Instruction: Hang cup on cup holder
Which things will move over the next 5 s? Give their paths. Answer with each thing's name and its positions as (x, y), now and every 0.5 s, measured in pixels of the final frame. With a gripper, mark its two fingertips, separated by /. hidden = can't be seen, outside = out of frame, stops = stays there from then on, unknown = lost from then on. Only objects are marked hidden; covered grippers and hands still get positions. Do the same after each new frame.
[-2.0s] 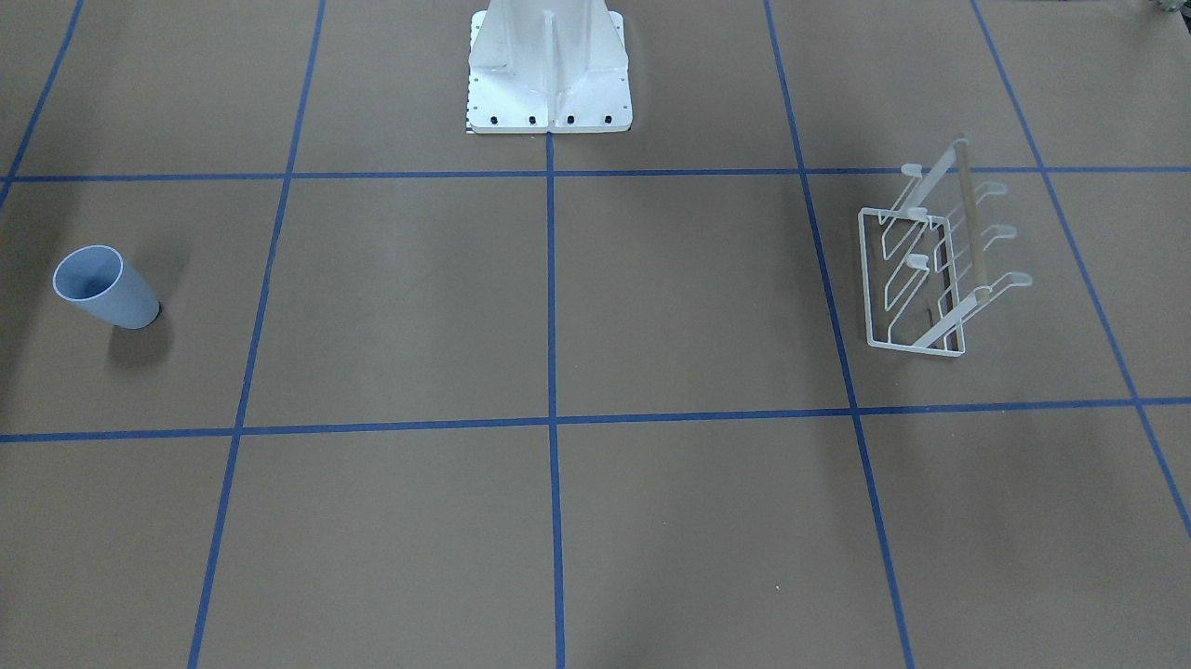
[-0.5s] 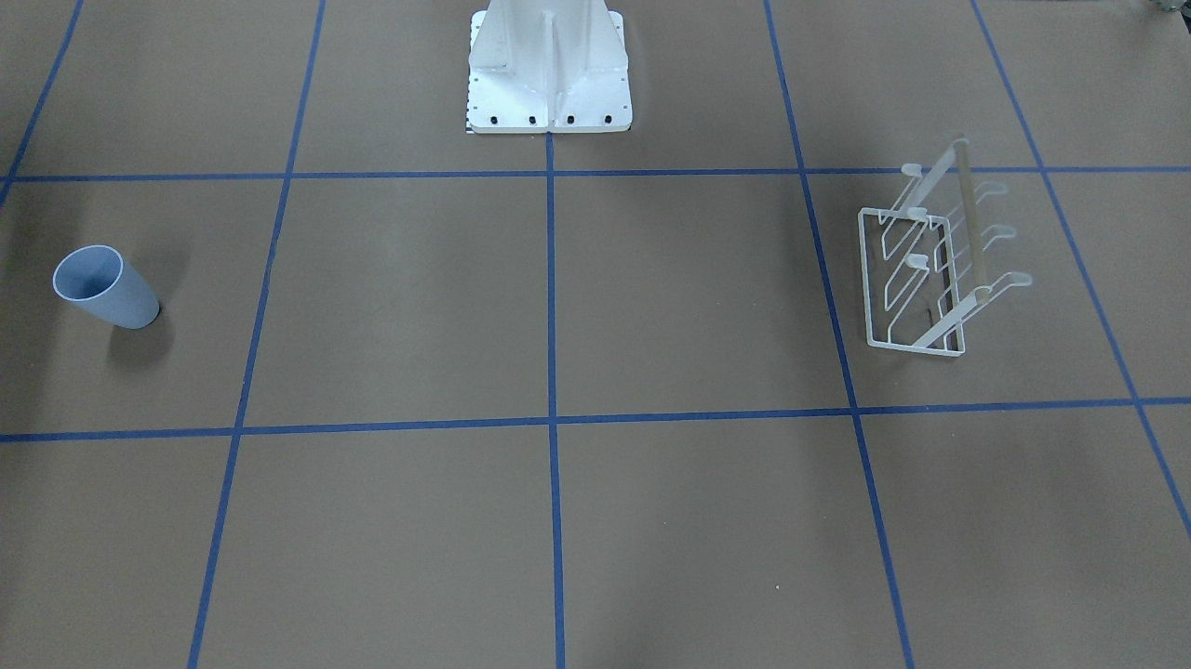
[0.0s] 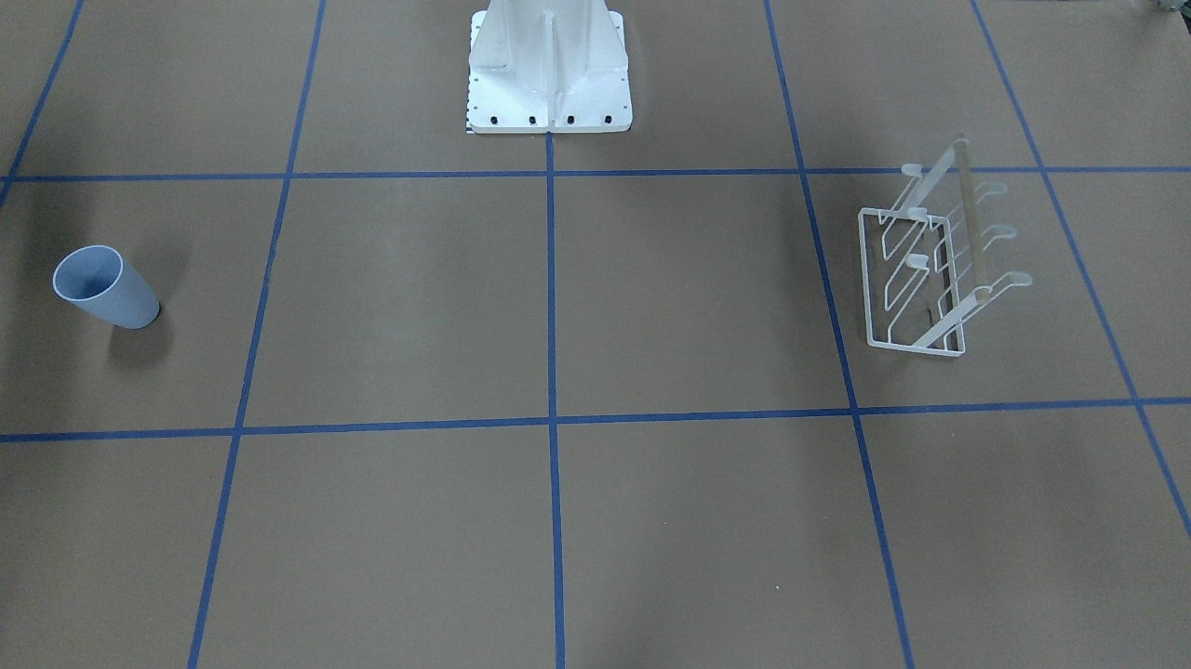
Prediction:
light blue cup: (108, 288) (108, 288) (108, 288) (111, 284) (114, 281) (139, 274) (201, 261) (269, 223) (341, 156) (413, 89) (455, 53)
robot's left gripper: outside outside outside outside outside outside outside outside (1079, 273)/(1031, 238) (882, 220)/(852, 165) (699, 129)/(689, 54)
robot's right gripper: outside (9, 276)/outside (58, 271)/outside (86, 274)/(22, 311) (79, 291)/(63, 300) (96, 279)/(93, 281) (151, 276)/(148, 278) (208, 251)/(206, 254) (290, 186)/(289, 189) (375, 122)/(375, 125) (448, 53)/(448, 57)

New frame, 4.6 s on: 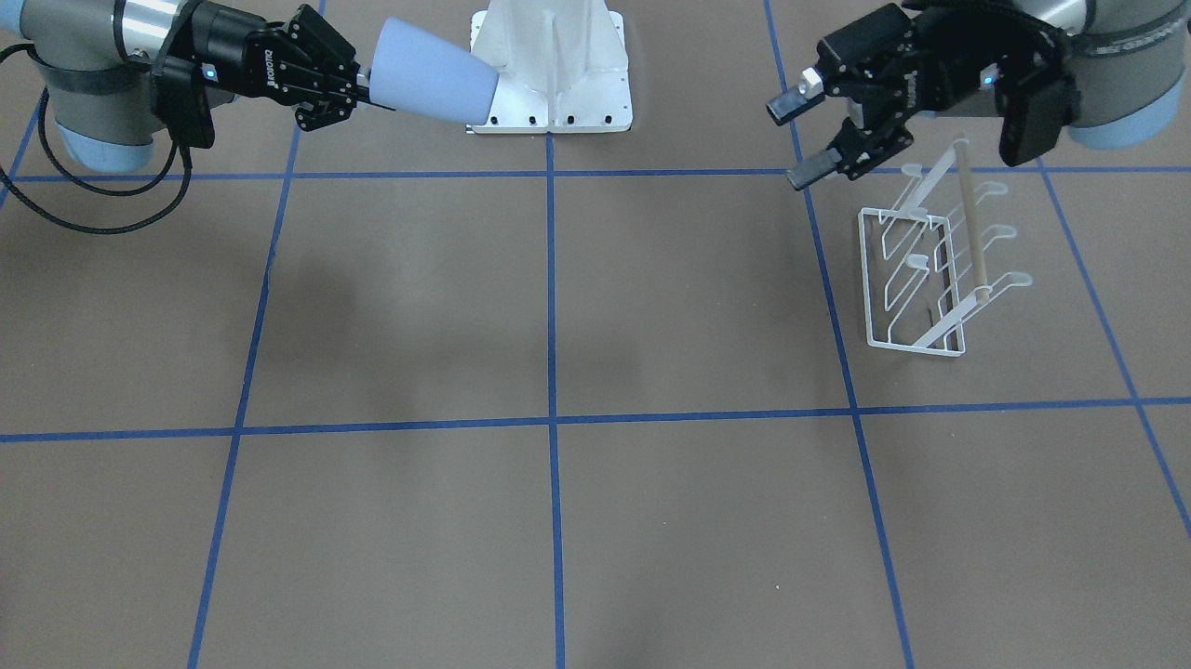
light blue cup: (432, 72) (463, 46) (495, 19) (517, 0) (517, 0) (518, 0) (519, 0) (518, 0) (517, 0) (555, 18) (633, 77)
robot's left gripper: (822, 198)/(798, 137) (677, 113)/(667, 36) (628, 76)/(620, 2) (599, 46)/outside (573, 17)/outside outside outside outside outside (579, 8)/outside (674, 93)/(654, 44)
robot's right gripper: (396, 105)/(396, 108) (461, 38)/(462, 43) (482, 7)/(483, 11) (486, 1)/(487, 6) (486, 3)/(487, 8) (488, 8)/(489, 12) (489, 1)/(490, 6) outside/(490, 5) outside/(488, 26) outside/(465, 53) (349, 87)/(344, 173)

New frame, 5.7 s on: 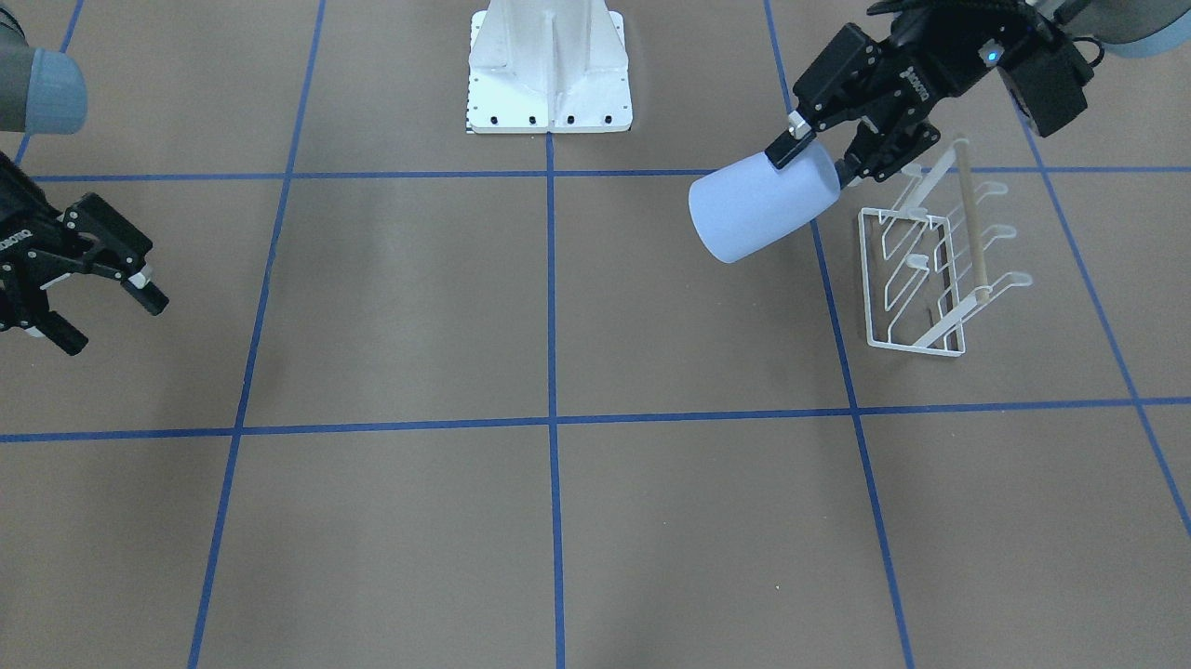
light blue cup: (763, 201) (834, 210) (905, 218) (952, 225) (939, 228) (938, 237) (936, 245) (927, 256) (918, 265) (909, 271) (900, 278)
robot's left gripper: (820, 204)/(780, 170) (918, 242)/(865, 218) (1006, 224)/(940, 212) (1041, 215)/(972, 212) (1021, 217)/(955, 216) (1015, 225)/(951, 225) (1012, 237)/(949, 238) (1000, 248)/(939, 250) (993, 256)/(934, 259) (991, 261)/(932, 264) (1004, 256)/(922, 261)
robot's right gripper: (165, 317)/(93, 356) (55, 349)/outside outside outside stops

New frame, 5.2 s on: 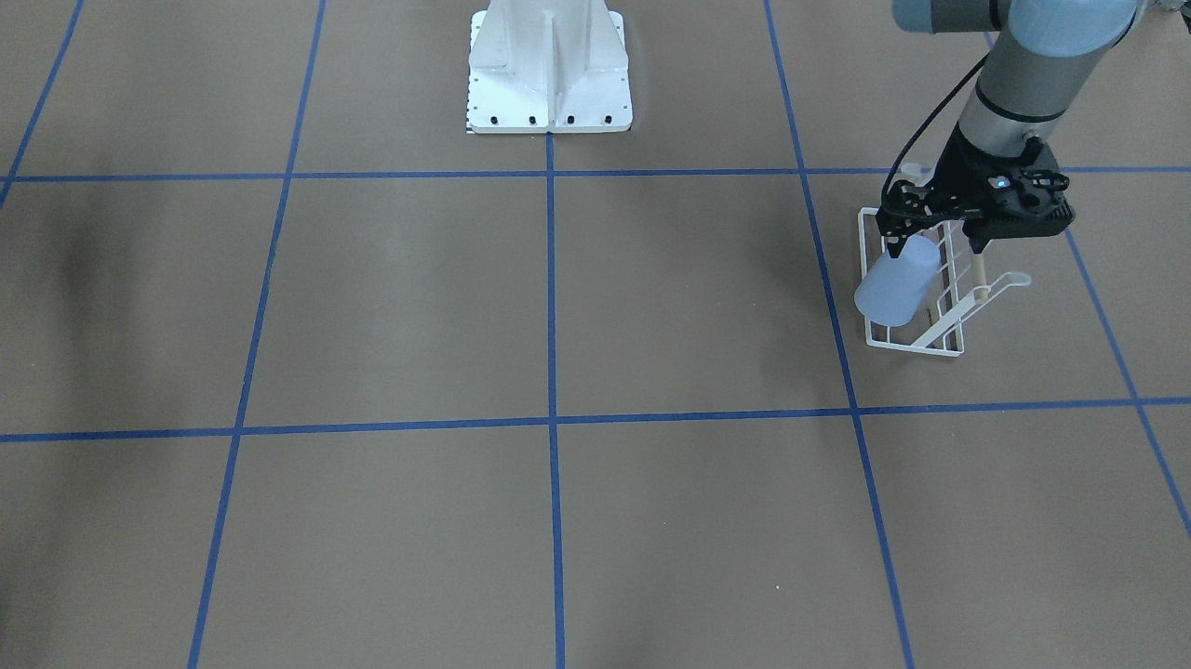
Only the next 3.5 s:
robot's left gripper: (1003, 255)/(921, 258) (1101, 259)/(1008, 258) outside outside outside outside outside outside

